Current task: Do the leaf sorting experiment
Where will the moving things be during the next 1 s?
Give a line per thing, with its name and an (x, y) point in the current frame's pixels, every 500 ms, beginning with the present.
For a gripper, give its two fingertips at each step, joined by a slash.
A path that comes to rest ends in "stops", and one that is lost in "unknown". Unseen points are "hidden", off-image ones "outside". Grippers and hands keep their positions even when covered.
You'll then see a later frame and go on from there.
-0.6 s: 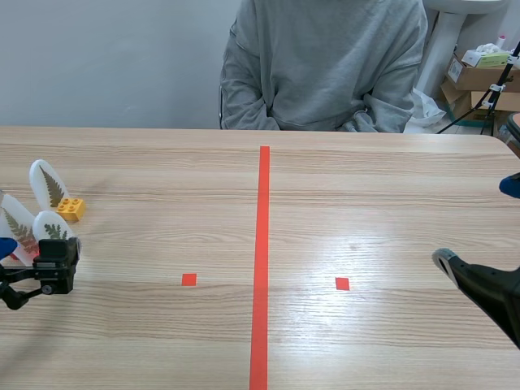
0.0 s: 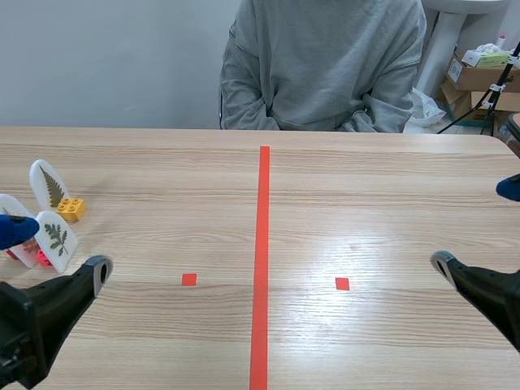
robot's left gripper: (39, 228)/(103, 256) (70, 224)/(126, 276) (72, 219)/(128, 272)
robot's right gripper: (429, 250)/(495, 186) (407, 296)/(464, 226) (408, 296)/(465, 226)

